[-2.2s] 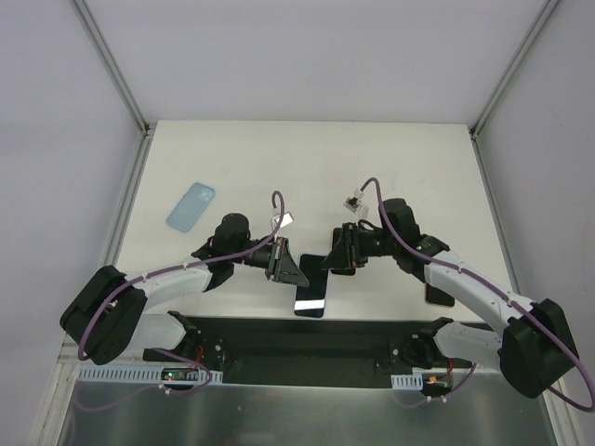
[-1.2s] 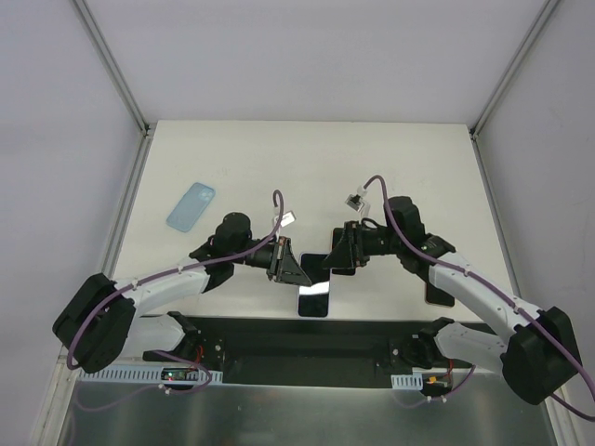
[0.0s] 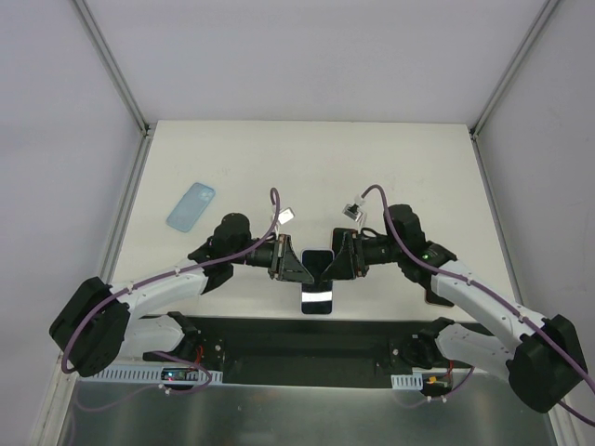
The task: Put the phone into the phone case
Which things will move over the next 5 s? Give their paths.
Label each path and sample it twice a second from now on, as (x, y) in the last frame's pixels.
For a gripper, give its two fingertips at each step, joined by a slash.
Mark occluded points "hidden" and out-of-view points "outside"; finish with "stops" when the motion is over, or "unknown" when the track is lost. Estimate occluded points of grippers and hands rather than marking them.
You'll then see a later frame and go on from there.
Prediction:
phone in lavender case: (317, 282) (316, 277) (301, 237) (301, 241) stops
robot's left gripper: (313, 275)/(314, 275) (312, 271)/(314, 271) (297, 233)/(299, 233) (299, 241)/(306, 238) (275, 234)/(297, 229) (254, 251)/(277, 250) (251, 250)/(274, 250) (251, 250)/(273, 250) stops
robot's right gripper: (320, 278)/(323, 276) (324, 281)/(329, 278) (345, 277)/(368, 276) (367, 272)/(396, 276) (371, 253)/(385, 254) (357, 230)/(357, 230) stops

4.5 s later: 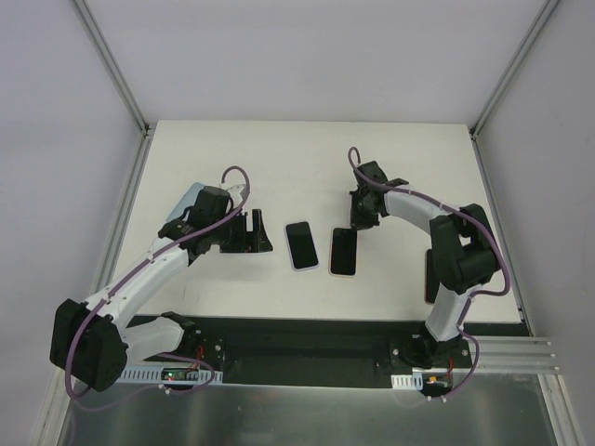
light blue phone case: (191, 206) (191, 206) hidden (191, 206) (191, 206) (198, 206) (229, 226) (249, 243) stops
black phone: (440, 277) (440, 277) (440, 277) (440, 277) (440, 277) (440, 277) (440, 277) (440, 277) (440, 277) (424, 272) (398, 265)
robot's left gripper: (249, 247)/(272, 247) (248, 246)/(271, 246) (195, 216)/(223, 205) (166, 205)/(190, 195) (166, 207)/(189, 202) (180, 207)/(184, 206) (233, 228)/(234, 227) (233, 251)/(243, 248) (227, 242)/(256, 233) (233, 237)/(259, 227) (239, 246)/(263, 236)
robot's right gripper: (354, 230)/(354, 230) (354, 230)/(354, 230) (345, 202)/(355, 201) (356, 224)/(386, 221) (363, 235)/(392, 229) (368, 234)/(399, 229) (400, 236)/(434, 241) (435, 248)/(462, 266) (437, 258)/(461, 280) (429, 257)/(450, 280) (395, 251)/(419, 270)

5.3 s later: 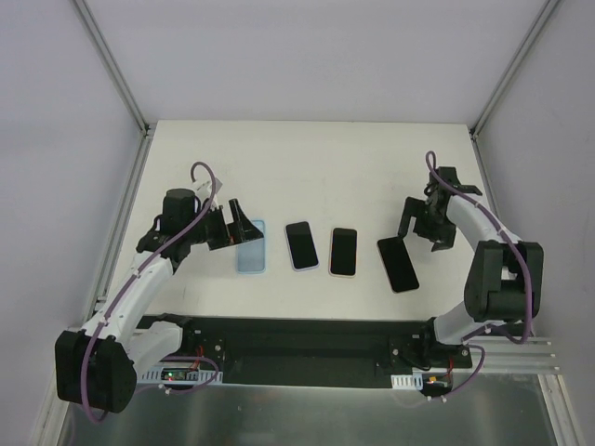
black phone: (398, 265) (398, 265) (398, 265) (398, 265) (398, 265) (398, 265) (398, 265) (397, 265) (386, 273) (381, 274) (370, 280)
robot's left gripper: (240, 239)/(262, 233) (225, 246)/(253, 240) (223, 252)/(251, 243) (218, 253)/(245, 242) (224, 255)/(245, 246) (238, 258)/(249, 254) (248, 271)/(249, 271) (234, 266)/(255, 259) (233, 259)/(242, 257) (236, 266)/(249, 261) (259, 257)/(275, 257)
robot's right gripper: (401, 240)/(431, 249) (380, 242)/(409, 236) (380, 251)/(408, 243) (379, 254)/(406, 248) (381, 254)/(409, 248) (382, 254)/(409, 247) (381, 254)/(406, 248) (379, 255)/(402, 249) (367, 261)/(389, 255) (365, 260)/(388, 254) (357, 264)/(380, 260)

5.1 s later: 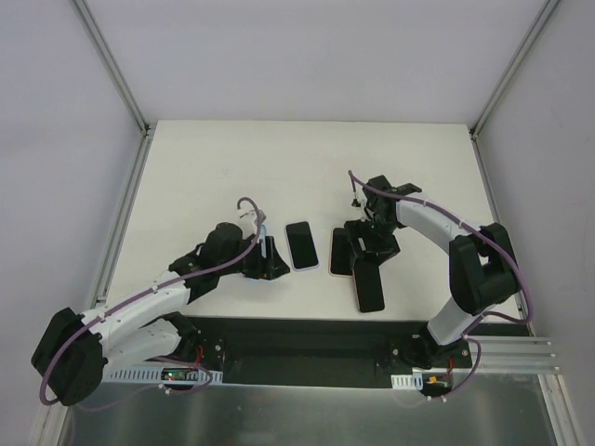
black phone: (367, 282) (360, 284) (357, 286) (355, 284) (336, 270) (286, 230) (248, 246) (249, 249) (251, 247) (253, 245) (255, 244)
robot's left gripper: (273, 264)/(288, 267) (326, 277)/(342, 285) (341, 283)/(356, 290) (348, 291)/(350, 292) (344, 293)/(346, 294) (286, 241)/(288, 241) (244, 253)/(247, 252) (247, 256)/(250, 255) (248, 253)/(250, 252) (249, 250)/(252, 249) (255, 249)/(257, 248)
robot's right gripper: (353, 266)/(377, 263) (348, 269)/(370, 269) (346, 267)/(369, 269) (347, 263)/(369, 265) (352, 250)/(380, 254) (367, 245)/(396, 248) (364, 246)/(394, 249) stops

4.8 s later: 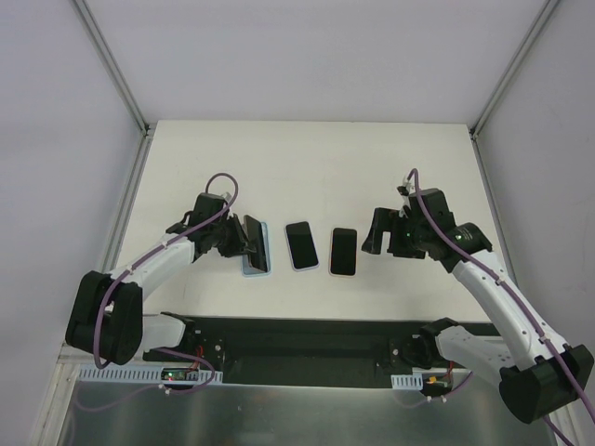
robot's left gripper: (253, 250)/(255, 249) (251, 257)/(258, 254) (241, 257)/(261, 248) (229, 229)/(230, 228) (234, 231)/(235, 231) (235, 230)/(236, 229) (233, 228)/(234, 228) (236, 230)/(237, 229) (244, 231)/(245, 231) (239, 232)/(242, 230) (232, 240)/(236, 237)
robot's right gripper: (364, 248)/(394, 250) (357, 248)/(386, 250) (350, 251)/(379, 252) (327, 247)/(332, 247) (277, 234)/(277, 234) (279, 233)/(279, 233) (279, 236)/(279, 236) (277, 233)/(277, 233) (276, 233)/(276, 233) (274, 232)/(275, 232) (261, 236)/(262, 236)

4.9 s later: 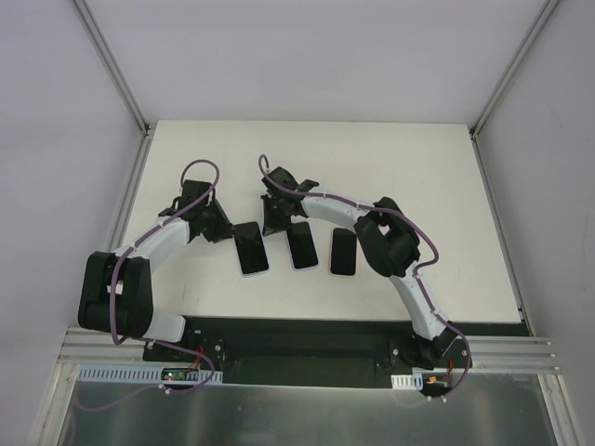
light blue phone case: (251, 249) (249, 250) (247, 251) (247, 251) (247, 251) (247, 251) (248, 251) (248, 250) (249, 250) (249, 250) (258, 238)
black phone: (251, 248) (249, 249) (247, 250) (247, 250) (247, 250) (247, 250) (248, 250) (248, 249) (248, 248) (248, 249) (258, 237)
robot's left gripper: (232, 234)/(237, 231) (231, 245)/(234, 242) (231, 246)/(234, 244) (231, 246)/(237, 242) (228, 247)/(235, 243) (232, 245)/(234, 244) (234, 245)/(236, 244) (235, 246)/(237, 244) (236, 245)/(238, 243) (236, 244)/(238, 242) (231, 228)/(246, 219)
robot's right gripper: (265, 234)/(265, 234) (259, 237)/(263, 237) (260, 240)/(265, 240) (253, 241)/(262, 241) (255, 247)/(268, 247) (252, 249)/(268, 249) (248, 255)/(268, 256) (244, 246)/(262, 255) (248, 249)/(257, 254) (252, 251)/(253, 252) (264, 244)/(265, 245)

